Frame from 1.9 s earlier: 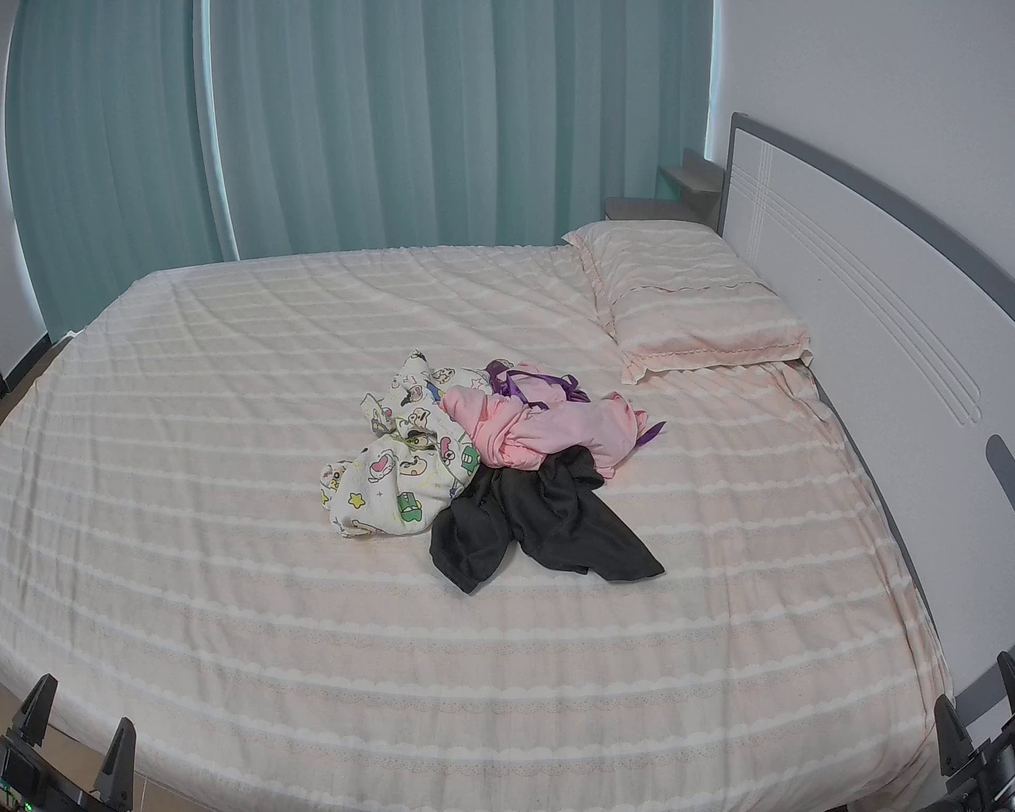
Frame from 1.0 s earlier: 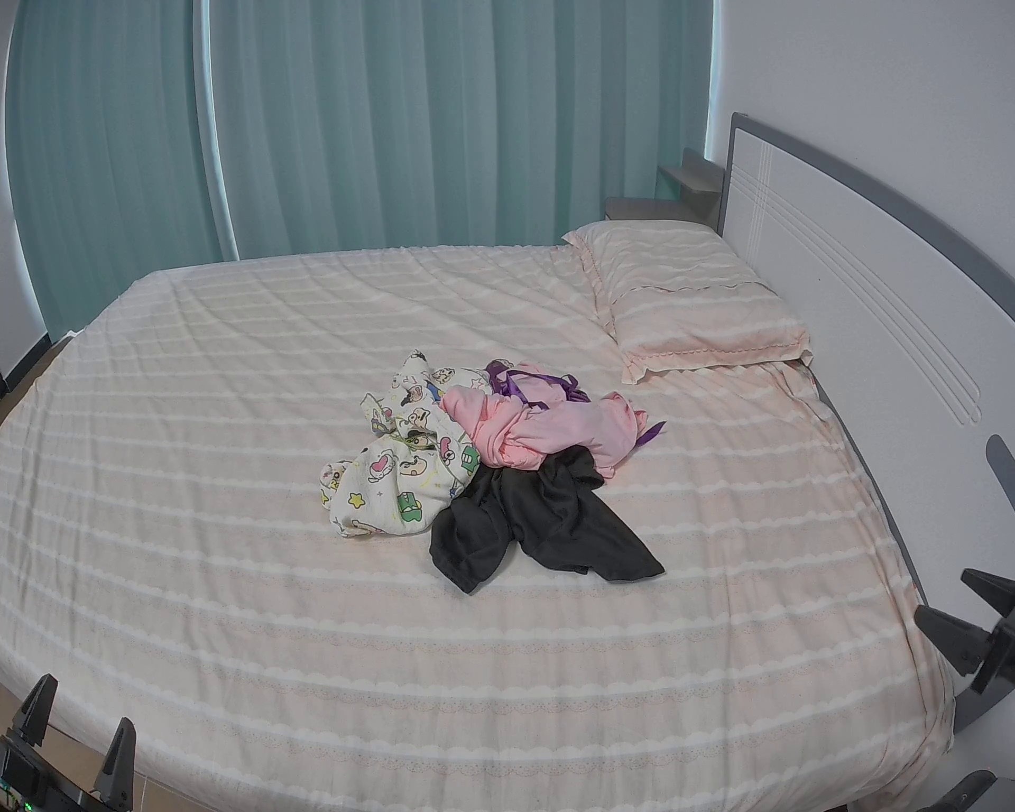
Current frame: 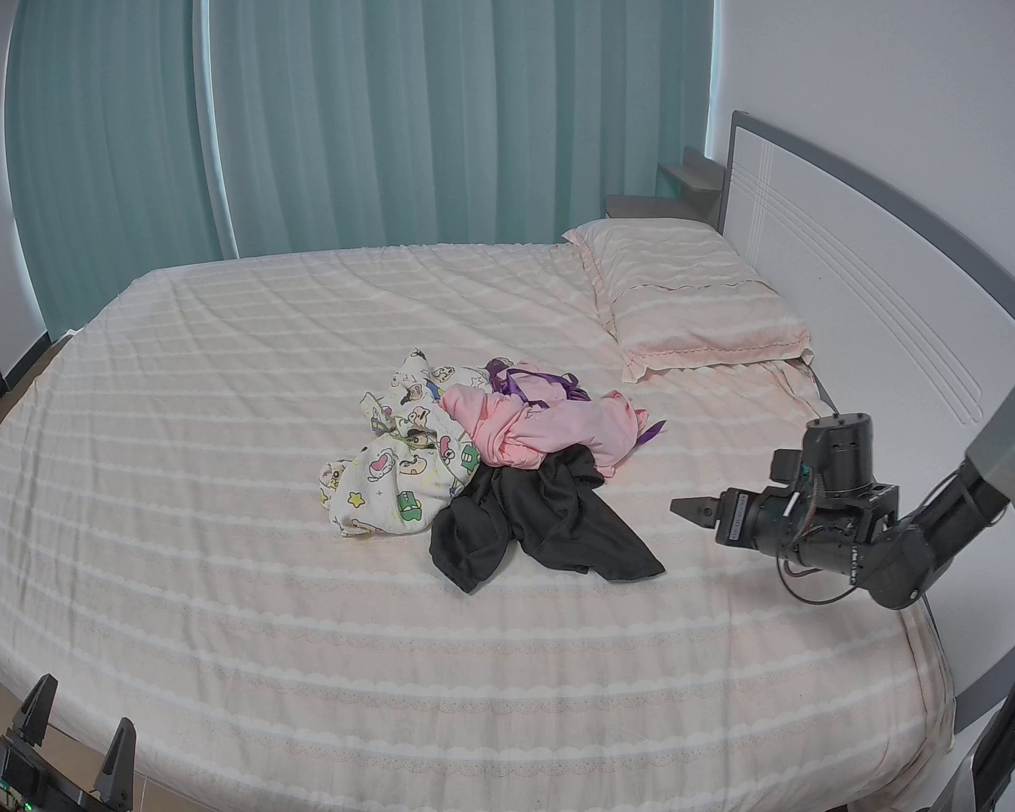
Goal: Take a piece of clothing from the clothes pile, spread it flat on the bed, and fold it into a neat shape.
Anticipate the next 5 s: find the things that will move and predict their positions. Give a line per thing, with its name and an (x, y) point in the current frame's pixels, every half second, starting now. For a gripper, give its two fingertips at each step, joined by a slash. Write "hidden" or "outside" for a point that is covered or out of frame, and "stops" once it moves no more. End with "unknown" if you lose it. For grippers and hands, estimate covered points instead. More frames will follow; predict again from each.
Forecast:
robot's left gripper: (53, 678)/(126, 719) (53, 678)/(125, 719) (53, 678)/(126, 719) (53, 678)/(126, 719) (53, 678)/(125, 719) (52, 677)/(126, 720) (53, 678)/(125, 719) (52, 622)/(117, 668) (186, 625)/(252, 634) (332, 622)/(403, 599) (409, 598)/(477, 572)
robot's right gripper: (674, 503)/(736, 515) (618, 523)/(678, 533) (595, 531)/(655, 539) (571, 546)/(629, 551) (603, 552)/(607, 553) (610, 560)/(613, 562) (614, 563)/(616, 565) (613, 564)/(615, 566) (613, 564)/(616, 566) (611, 558)/(614, 560) (603, 584)/(606, 585)

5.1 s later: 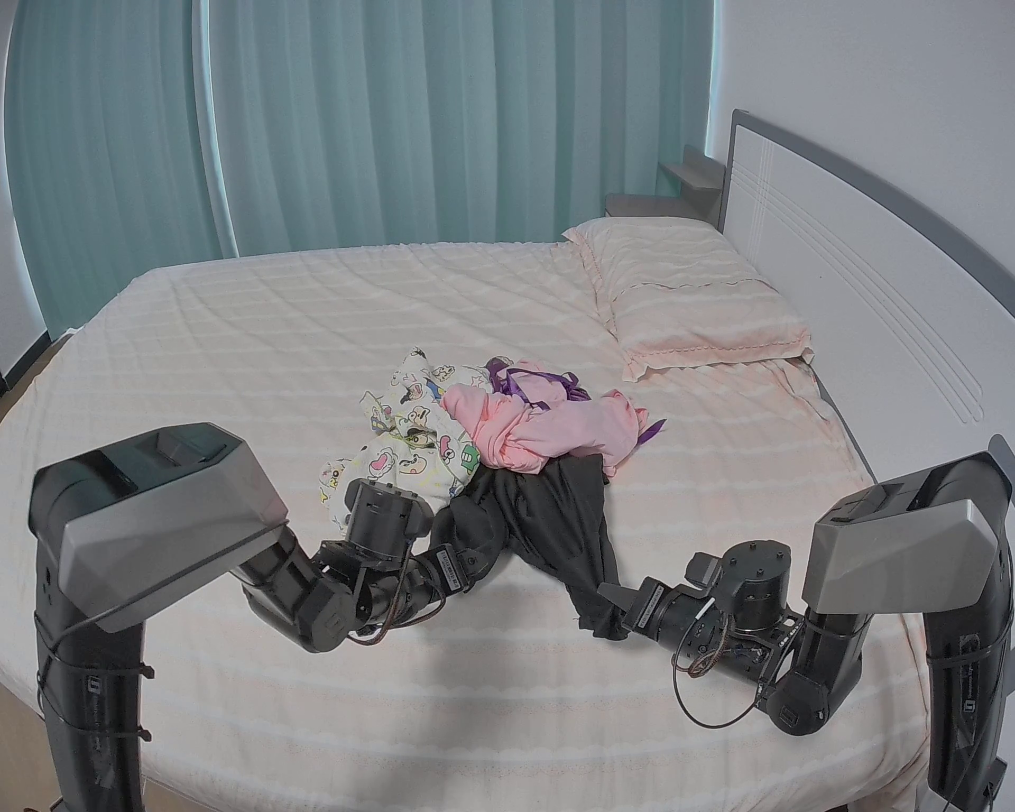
black T-shirt: (534, 531) (534, 531) (533, 530) (525, 522) (533, 504) (540, 549) (540, 588) (541, 584) (542, 568) (542, 563) (550, 563)
robot's left gripper: (414, 588)/(480, 561) (433, 567)/(496, 538) (458, 560)/(467, 555) (437, 548)/(441, 545) (380, 393)/(383, 388) (308, 384)/(310, 378) (355, 489)/(357, 484) (354, 505)/(356, 500) (350, 510)/(353, 505) (345, 507)/(347, 502) (337, 499)/(339, 494)
robot's right gripper: (604, 586)/(606, 587) (604, 586)/(606, 588) (604, 586)/(606, 588) (603, 565)/(605, 567) (695, 345)/(696, 348) (752, 339)/(752, 342) (697, 425)/(698, 427) stops

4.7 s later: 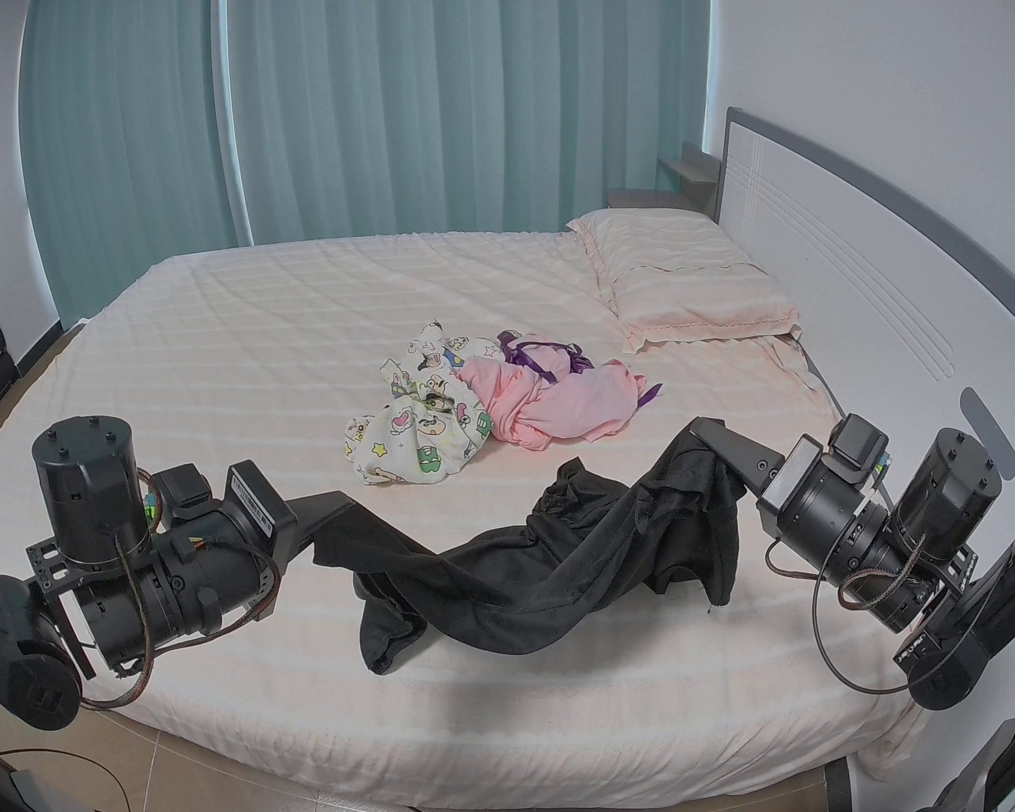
black T-shirt: (542, 561) (554, 564) (559, 568) (561, 572) (560, 576) (559, 580) (559, 582) (564, 581) (562, 579) (563, 571) (625, 541)
robot's left gripper: (342, 504)/(344, 499) (336, 500)/(337, 495) (335, 500)/(337, 494) (330, 492)/(331, 487) (326, 489)/(328, 484) (324, 486)/(326, 481) (323, 484)/(324, 479) (329, 497)/(331, 492) (342, 507)/(344, 502) (303, 484)/(305, 479) (226, 369)/(226, 361)
robot's right gripper: (700, 424)/(701, 427) (695, 427)/(697, 430) (686, 436)/(688, 438) (683, 439)/(684, 442) (680, 439)/(681, 441) (683, 434)/(684, 436) (682, 434)/(683, 436) (699, 425)/(701, 428) (716, 463)/(716, 464) (791, 425)/(789, 426) (951, 85)/(948, 91)

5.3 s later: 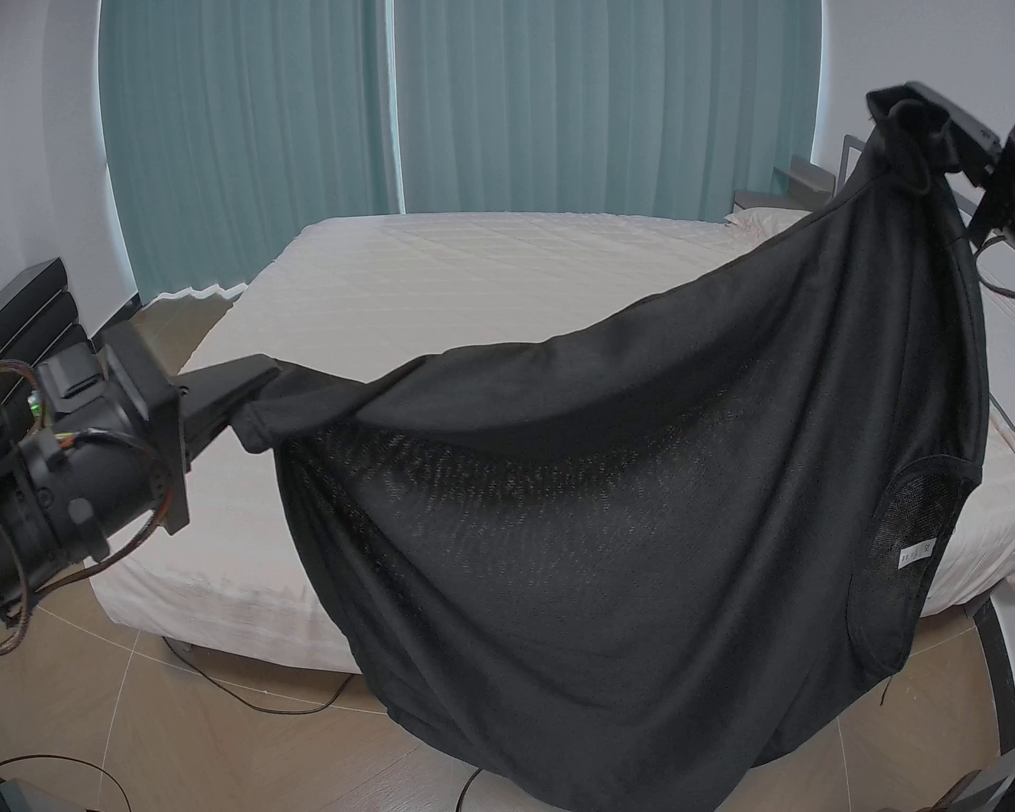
black T-shirt: (658, 520) (631, 473) (622, 510) (624, 529) (617, 531) (604, 525) (575, 511) (540, 502) (529, 505) (519, 508) (519, 521)
robot's left gripper: (271, 373)/(272, 365) (350, 396)/(352, 390) (370, 423)/(372, 418) (379, 435)/(382, 430) (378, 441)/(381, 437) (363, 439)/(366, 434) (303, 415)/(306, 411) (259, 388)/(262, 384) (218, 379)/(220, 374) (249, 398)/(252, 394) (288, 404)/(290, 400)
robot's right gripper: (906, 90)/(905, 95) (834, 194)/(834, 199) (811, 221)/(812, 226) (807, 230)/(808, 234) (826, 232)/(827, 236) (816, 240)/(816, 243) (787, 246)/(788, 250) (761, 229)/(762, 233) (715, 214)/(716, 218) (697, 231)/(698, 234) (675, 266)/(676, 269)

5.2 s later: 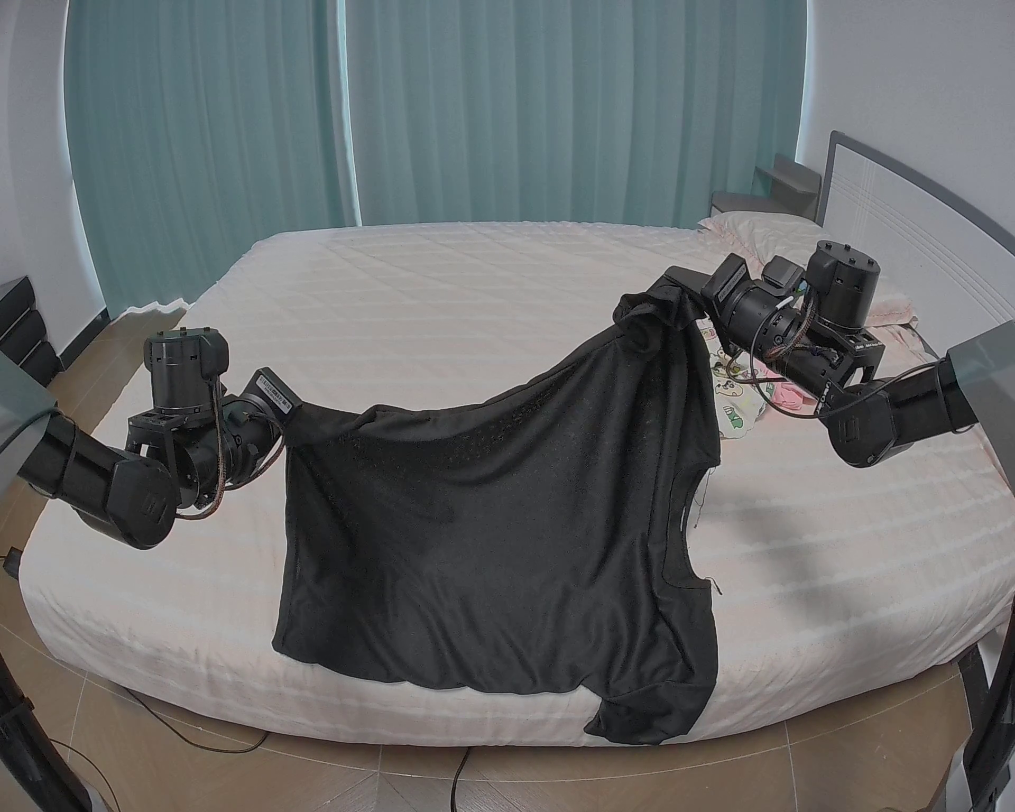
black T-shirt: (519, 527) (519, 531) (522, 563) (525, 595) (525, 614) (521, 625) stops
robot's left gripper: (291, 410)/(293, 406) (291, 418)/(294, 414) (295, 430)/(298, 427) (310, 465)/(312, 462) (306, 499)/(334, 465) (278, 505)/(319, 454) (261, 538)/(300, 479) (263, 698)/(311, 648) (264, 739)/(321, 702) (262, 737)/(321, 706) (264, 740)/(315, 717)
robot's right gripper: (671, 273)/(673, 276) (669, 277)/(671, 280) (664, 274)/(666, 277) (651, 304)/(654, 307) (626, 334)/(658, 368) (653, 375)/(693, 416) (685, 469)/(729, 513) (717, 533)/(749, 586) (725, 540)/(755, 594) (722, 540)/(752, 594) (722, 532)/(750, 585)

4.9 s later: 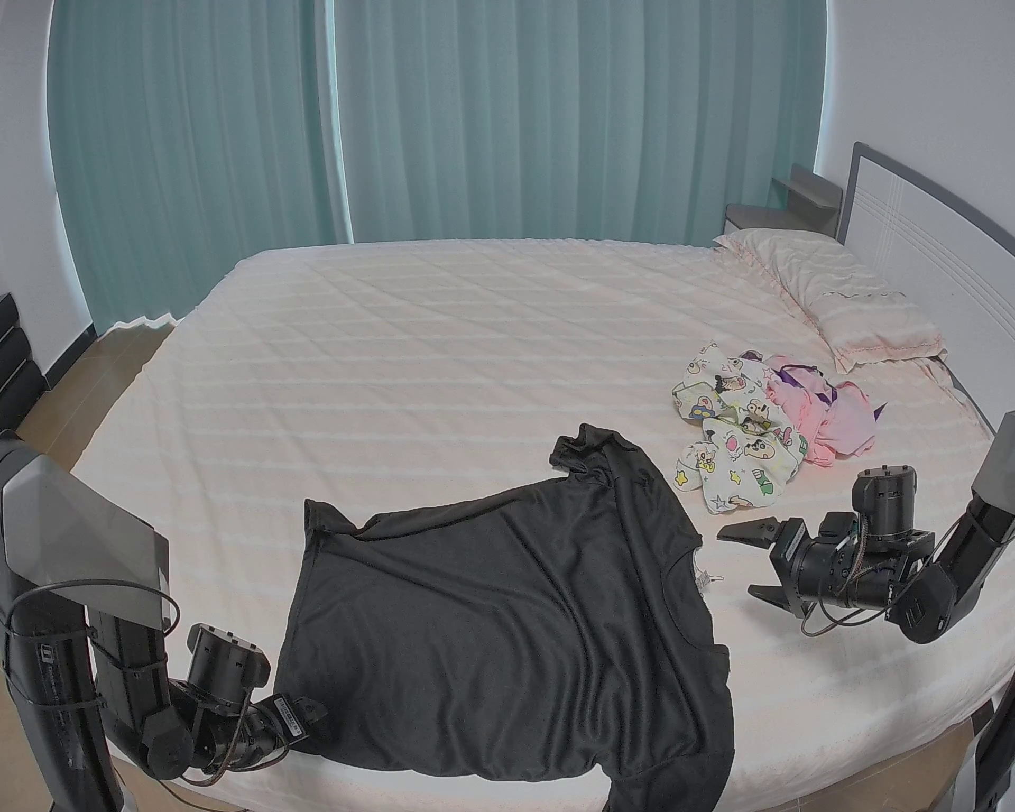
robot's left gripper: (261, 739)/(321, 711) (270, 756)/(275, 755) (257, 762)/(271, 759) (231, 741)/(292, 721) (248, 710)/(290, 668) (246, 699)/(284, 655) stops
robot's right gripper: (721, 533)/(750, 586) (716, 549)/(749, 597) (695, 556)/(730, 598) (679, 563)/(722, 593) (689, 591)/(692, 594) (726, 580)/(728, 581) (739, 582)/(741, 584) (748, 576)/(750, 578) (733, 557)/(771, 590) (739, 554)/(776, 588) (741, 542)/(779, 577)

